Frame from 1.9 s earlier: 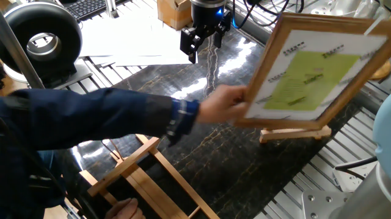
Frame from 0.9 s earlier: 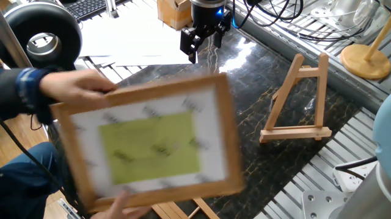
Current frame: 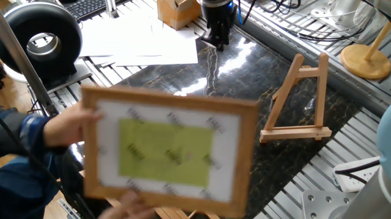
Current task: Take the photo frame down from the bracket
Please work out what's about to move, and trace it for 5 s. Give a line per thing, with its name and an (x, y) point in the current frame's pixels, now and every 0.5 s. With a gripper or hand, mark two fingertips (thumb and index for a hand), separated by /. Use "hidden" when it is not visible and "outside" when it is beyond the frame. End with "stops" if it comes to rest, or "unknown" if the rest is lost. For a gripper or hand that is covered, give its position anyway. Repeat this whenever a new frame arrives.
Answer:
wooden photo frame: (167, 152) (273, 97) (304, 93) (304, 90) stops
hand on the left: (101, 115)/(98, 109) (204, 82)/(198, 72) (254, 77)/(246, 68) (165, 112)/(164, 102) (114, 126)/(117, 118) (89, 125)/(93, 123) (85, 125)/(89, 124) stops
hand on the right: (132, 194)/(150, 206) (146, 202)/(140, 206) (145, 203)/(139, 206) (146, 201)/(140, 204) outside outside outside outside outside outside outside
gripper: (221, 48)/(221, 47) (225, 44)/(226, 44) (227, 43)/(227, 42) (227, 43)/(227, 42) (227, 40)/(227, 40) (230, 33)/(230, 32) (234, 32)/(234, 32) (222, 33)/(222, 32) (221, 32)/(221, 32) (253, 14)/(253, 14) (258, 16)/(258, 15)

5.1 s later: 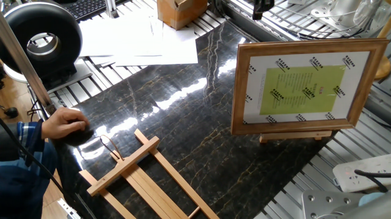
gripper: (254, 19)/(253, 18) (257, 24)/(257, 24) (290, 27)/(280, 15) (313, 32)/(293, 16) (323, 35)/(302, 20) (323, 39)/(302, 25) (318, 50)/(300, 36) (313, 58)/(299, 45) (311, 62)/(302, 52) (311, 61)/(304, 54) (306, 58)/(306, 58)

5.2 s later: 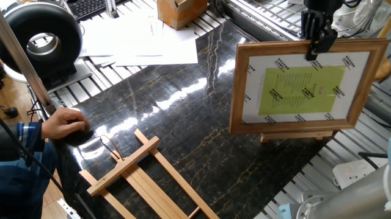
wooden photo frame: (304, 88) (309, 91) (290, 93) (260, 93) (224, 88) (209, 84) (193, 83) (178, 82) (181, 91) (183, 99) (186, 108)
gripper: (306, 58)/(306, 58) (310, 58)/(310, 58) (293, 59)/(293, 58) (251, 58)/(251, 58) (218, 57)/(218, 57) (210, 55)/(210, 54) (203, 54)/(203, 54) (181, 56)/(181, 56) (179, 65)/(179, 65) (182, 74)/(182, 74) (184, 78)/(184, 78)

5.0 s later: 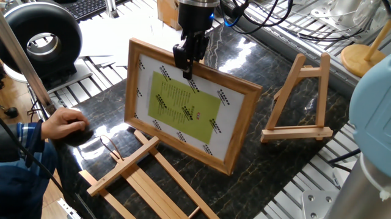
wooden photo frame: (186, 108) (187, 108) (187, 108) (186, 108) (188, 108) (190, 107) (190, 105) (191, 103) (191, 100) (191, 97) (192, 96)
gripper: (184, 78)/(184, 78) (185, 79)/(186, 79) (186, 79)/(186, 79) (186, 79)/(186, 78) (190, 79)/(190, 78) (192, 78)/(192, 78) (196, 73)/(196, 73) (194, 71)/(194, 71) (191, 71)/(193, 70) (191, 68)/(195, 62) (189, 67)/(194, 60)

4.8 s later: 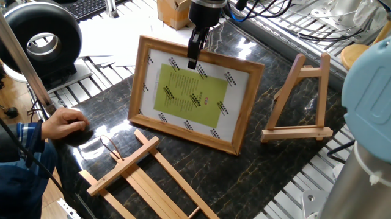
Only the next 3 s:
wooden photo frame: (192, 96) (192, 96) (194, 96) (195, 98) (195, 104) (194, 111) (194, 111)
gripper: (190, 67)/(194, 60) (189, 67)/(194, 60) (195, 65)/(199, 56) (200, 66)/(204, 55) (202, 67)/(206, 57) (202, 69)/(205, 59) (207, 59)/(207, 59)

